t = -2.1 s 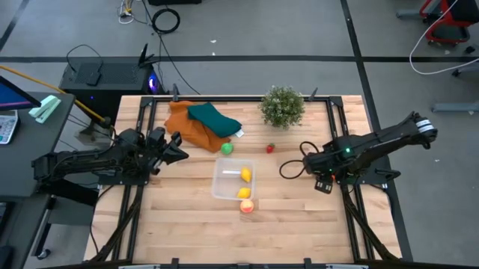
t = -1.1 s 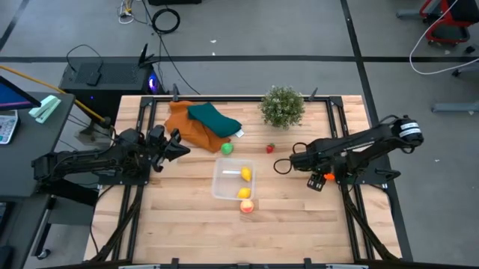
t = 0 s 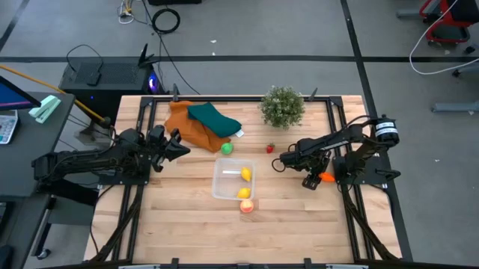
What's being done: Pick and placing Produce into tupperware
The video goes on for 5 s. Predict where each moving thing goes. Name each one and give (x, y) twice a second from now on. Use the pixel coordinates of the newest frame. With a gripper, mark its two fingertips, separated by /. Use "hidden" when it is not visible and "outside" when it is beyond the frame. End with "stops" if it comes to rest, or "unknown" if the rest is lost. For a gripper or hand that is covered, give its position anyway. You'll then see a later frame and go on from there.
orange toy carrot: (324, 176) (322, 176) (316, 176) (292, 170) (260, 169) (238, 167) (235, 173) (235, 178) (237, 180) stops
robot's right gripper: (319, 182)/(322, 173) (319, 180)/(321, 175) (313, 180)/(316, 175) (287, 174)/(290, 169) (254, 169)/(256, 165) (235, 167)/(237, 163) (232, 176)/(233, 171) (232, 182)/(233, 176) (234, 183)/(235, 177) stops

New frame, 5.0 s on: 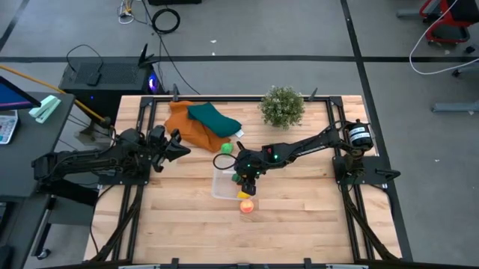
orange toy carrot: (240, 181) (228, 184) (222, 185) stops
robot's left gripper: (190, 151)/(190, 151) (190, 151)/(190, 151) (190, 151)/(190, 151) (193, 144)/(193, 145) (208, 133)/(208, 136) (222, 127)/(227, 129) (224, 136)/(236, 138) (220, 139)/(233, 143) (220, 144)/(232, 149) (223, 147)/(234, 152) (223, 148)/(234, 153)
robot's right gripper: (237, 184)/(238, 177) (236, 183)/(238, 175) (261, 166)/(264, 157) (281, 160)/(286, 153) (280, 167)/(286, 160) stops

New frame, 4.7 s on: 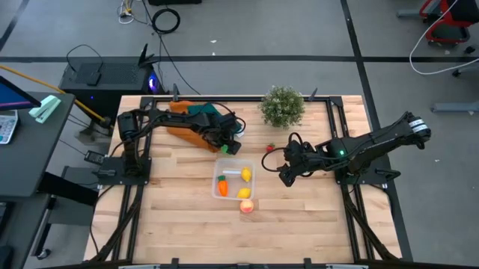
round green toy produce: (227, 149) (227, 148) (227, 147) (231, 142) (240, 149) (243, 171) (242, 177) (238, 177) stops
robot's left gripper: (223, 148)/(234, 153) (224, 148)/(233, 152) (225, 148)/(234, 151) (229, 142)/(236, 145) (239, 151)/(243, 155) (240, 170)/(241, 177) (239, 176)/(241, 185) (235, 173)/(238, 183) stops

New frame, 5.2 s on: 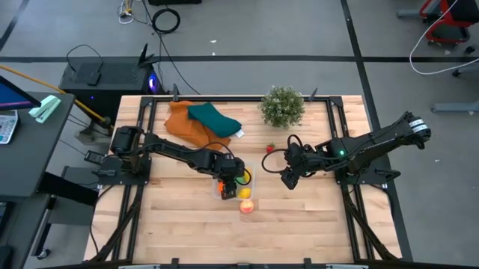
robot's left gripper: (235, 176)/(236, 187) (235, 176)/(237, 187) (234, 177)/(237, 190) (238, 166)/(243, 179) (244, 159)/(250, 170) (238, 175)/(243, 188) (227, 179)/(230, 194) (210, 163)/(213, 177) (191, 142)/(196, 155) (181, 135)/(186, 147) (177, 135)/(182, 147)
robot's right gripper: (280, 173)/(286, 165) (280, 173)/(286, 165) (280, 173)/(286, 165) (280, 173)/(287, 165) (284, 178)/(290, 170) (285, 181)/(291, 172) (268, 210)/(274, 205) (258, 233)/(264, 226) (258, 228)/(265, 221) (257, 232)/(263, 226) (243, 233)/(251, 227)

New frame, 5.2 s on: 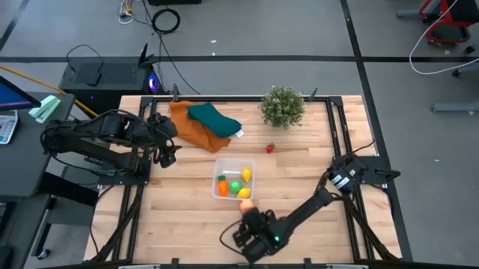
toy peach: (246, 206) (246, 206) (246, 204) (245, 202) (239, 202) (229, 203) (225, 202) stops
robot's left gripper: (177, 135)/(181, 147) (178, 135)/(182, 147) (178, 135)/(182, 147) (178, 135)/(182, 147) (179, 135)/(182, 146) (179, 135)/(183, 146) (180, 138)/(182, 149) (174, 144)/(178, 154) (180, 165)/(186, 172) (210, 204)/(216, 209) (210, 217)/(216, 221)
robot's right gripper: (240, 224)/(248, 218) (237, 220)/(247, 214) (235, 213)/(245, 208) (242, 210)/(251, 207) (237, 207)/(246, 203) (232, 209)/(241, 204) (227, 210)/(236, 205) (239, 233)/(247, 228) (277, 237)/(285, 232) (288, 230)/(296, 225) (292, 233)/(300, 228)

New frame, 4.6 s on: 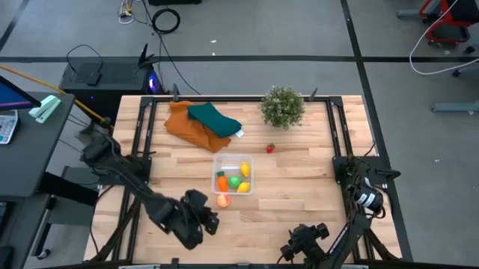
toy peach: (223, 200) (223, 200) (223, 200) (223, 200) (223, 200) (223, 200) (224, 200) (223, 200) (223, 200) (223, 202) (229, 212)
robot's left gripper: (211, 209)/(217, 214) (211, 218)/(216, 222) (212, 217)/(217, 221) (212, 217)/(218, 222) (212, 215)/(225, 223) (215, 206)/(229, 215) (217, 201)/(231, 210) (216, 196)/(231, 204) (216, 194)/(231, 202) (218, 197)/(228, 202) (224, 217)/(233, 224)

